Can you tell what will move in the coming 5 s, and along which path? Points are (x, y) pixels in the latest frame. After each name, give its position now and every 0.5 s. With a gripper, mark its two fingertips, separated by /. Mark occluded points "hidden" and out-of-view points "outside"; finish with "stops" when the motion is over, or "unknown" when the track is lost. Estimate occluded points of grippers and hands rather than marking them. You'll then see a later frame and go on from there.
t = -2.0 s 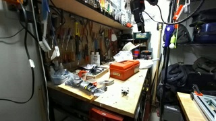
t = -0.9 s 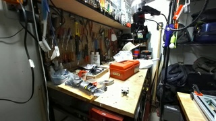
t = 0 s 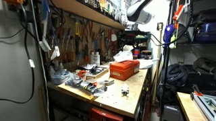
gripper: (133, 54)/(123, 52) (132, 54)/(122, 53) (126, 60)/(117, 57) (124, 62)/(115, 59) (124, 62)/(116, 60) (124, 62)/(115, 59) (123, 62)/(115, 59) (124, 61)/(115, 57) (123, 61)/(117, 58) (121, 61)/(119, 60) (122, 61)/(120, 60)

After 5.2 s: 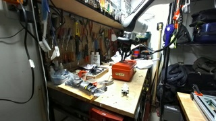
orange toolbox: (124, 70) (130, 67) (129, 65) (127, 59) (124, 53) (122, 50) (120, 47) (121, 47) (124, 51) (127, 54) (127, 55)
white crumpled plastic bag: (121, 57) (121, 57) (121, 57) (121, 58) (121, 60) (121, 60) (121, 60) (121, 60) (121, 61) stops
gripper: (124, 61)/(122, 61) (129, 59)/(127, 59) (129, 56)/(127, 56) (127, 51)/(126, 51) (124, 46)/(123, 45) (122, 42)/(120, 41) (121, 40)/(120, 40) (122, 41)/(122, 41) (125, 45)/(125, 44) (128, 47)/(128, 46) (128, 49)/(128, 48)

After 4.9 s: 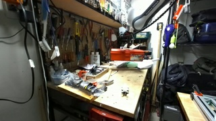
orange toolbox: (127, 55) (127, 57) (125, 58) (123, 58) (121, 60) (120, 61) (119, 61) (118, 62) (118, 63) (118, 64) (117, 65)
white crumpled plastic bag: (122, 63) (121, 62) (121, 62) (121, 61) (121, 60) (121, 60) (121, 59) (121, 58) (121, 58) stops
gripper: (128, 48)/(128, 47) (128, 52)/(128, 51) (128, 50)/(128, 49) (125, 51)/(125, 50) (122, 53)/(122, 52) (121, 54)/(122, 53) (121, 55)/(121, 54) (119, 55)/(119, 54) (119, 56)/(119, 55) (119, 57)/(119, 55) (118, 52)/(117, 47)

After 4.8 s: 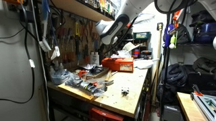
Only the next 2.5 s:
gripper: (118, 55)/(118, 51) (121, 51)/(118, 46) (128, 51)/(122, 47) (132, 48)/(124, 45) (133, 46)/(124, 43) (131, 50)/(120, 49)

